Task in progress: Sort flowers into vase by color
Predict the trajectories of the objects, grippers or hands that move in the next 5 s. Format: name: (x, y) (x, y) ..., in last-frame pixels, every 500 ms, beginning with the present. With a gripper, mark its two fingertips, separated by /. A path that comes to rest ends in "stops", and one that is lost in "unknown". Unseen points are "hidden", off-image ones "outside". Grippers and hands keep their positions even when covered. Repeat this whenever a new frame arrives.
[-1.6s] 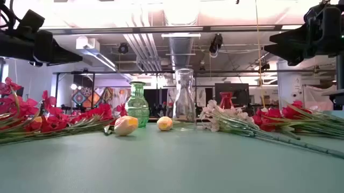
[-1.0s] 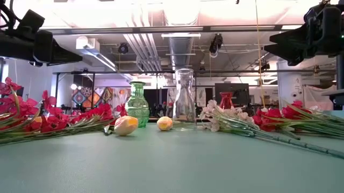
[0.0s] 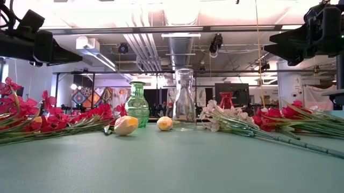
robot's left gripper: (79, 59)/(82, 58) (79, 59)/(82, 58) (79, 59)/(82, 58) (79, 59)/(82, 58) (80, 54)/(82, 44) stops
robot's right gripper: (269, 48)/(264, 54) (269, 48)/(264, 54) (269, 48)/(264, 54) (269, 47)/(264, 55) (265, 45)/(264, 59) (266, 34)/(263, 51) (247, 50)/(249, 67) (239, 70)/(250, 81) (223, 83)/(242, 92) (234, 132)/(255, 130) (240, 134)/(249, 133)

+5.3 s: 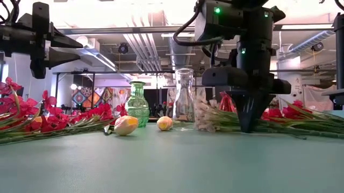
white flower bunch: (240, 121) (228, 65) (220, 17) (197, 8) (227, 11) (230, 28) (231, 30) (231, 34) (228, 51) (225, 60) (227, 64)
robot's right gripper: (245, 132)/(245, 132) (225, 70)/(226, 71) (207, 17)/(207, 19) outside (226, 21)/(226, 22) (228, 35)/(229, 36) (228, 38)/(229, 39) (228, 42)/(229, 43) (225, 47)/(231, 49) (223, 54)/(235, 59) (223, 61)/(236, 68)

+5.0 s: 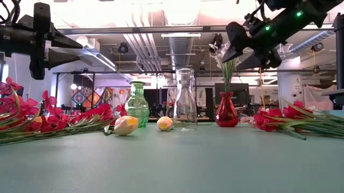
robot's left gripper: (80, 56)/(82, 47) (79, 57)/(82, 48) (82, 47)/(82, 34) (91, 32)/(90, 18) (84, 30)/(87, 19) (54, 43)/(63, 34) outside/(5, 64) outside outside outside outside
robot's right gripper: (223, 61)/(236, 68) (227, 66)/(240, 75) (239, 64)/(246, 80) (245, 61)/(252, 80) (248, 60)/(255, 80) (291, 76)/(295, 93) (291, 77)/(291, 92) (288, 74)/(288, 90) (287, 72)/(287, 89) (284, 73)/(284, 89) (283, 72)/(283, 88)

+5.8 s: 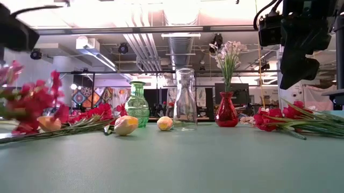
red flower bunch: (25, 102) (61, 32) hidden (133, 10) (135, 16) (139, 26) (139, 43) (135, 46) (132, 47) stops
robot's left gripper: outside (72, 10)/(72, 10) outside outside (138, 16)/(138, 16) (142, 29)/(143, 29) (140, 42)/(143, 38) (128, 52)/(135, 45) (117, 49)/(121, 38) (101, 44)/(96, 24) (103, 67)/(91, 51)
robot's right gripper: (281, 70)/(281, 87) (279, 71)/(278, 87) (273, 69)/(273, 84) (265, 65)/(266, 81) (263, 64)/(264, 80) (262, 62)/(263, 79) (262, 62)/(263, 79) (264, 61)/(265, 79) (273, 58)/(276, 79) (327, 47)/(330, 76) outside

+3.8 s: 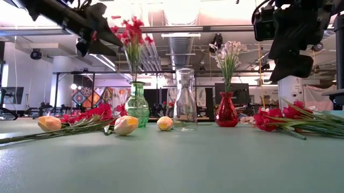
peach tulip: (120, 127) (120, 127) (120, 127) (120, 127) (120, 127) (120, 127) (122, 126) (129, 117) (132, 72) (137, 19) (153, 12)
red flower bunch: (83, 122) (83, 122) (83, 122) (83, 122) (83, 122) (83, 122) (83, 122) (76, 120) (66, 115) (69, 120) (71, 121)
peach tulip: (51, 124) (51, 124) (51, 124) (51, 124) (51, 124) (51, 124) (51, 124) (46, 125) stops
robot's left gripper: (116, 54)/(122, 46) (110, 46)/(108, 29) (97, 56)/(89, 36) (110, 89)/(90, 85) (115, 115)/(94, 123) (116, 118)/(97, 126) (112, 133)/(100, 139) (111, 128)/(110, 128) (123, 86)/(123, 86) outside outside
robot's right gripper: (269, 60)/(271, 79) (303, 46)/(305, 73) outside outside outside (342, 50)/(342, 78) (341, 49)/(340, 77) (340, 49)/(338, 78) (336, 50)/(335, 78) (330, 51)/(329, 78) (330, 51)/(328, 78)

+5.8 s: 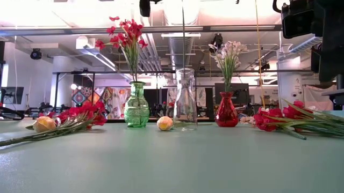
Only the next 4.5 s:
peach tulip: (183, 19) (187, 28) (176, 41) (170, 49) stops
robot's left gripper: outside (188, 11)/(190, 7) (181, 30)/(187, 21) (163, 37)/(168, 28) (144, 35)/(148, 25) (119, 40)/(121, 27) (94, 51)/(99, 38) (36, 70)/(53, 53) (31, 119)/(55, 112) (32, 141)/(52, 140)
robot's right gripper: (326, 52)/(323, 78) (325, 52)/(323, 78) (325, 52)/(323, 78) (320, 41)/(323, 67) (321, 31)/(326, 55) (327, 35)/(332, 56) (329, 36)/(331, 57) (321, 39)/(317, 58) (320, 39)/(314, 58) (320, 39)/(314, 58)

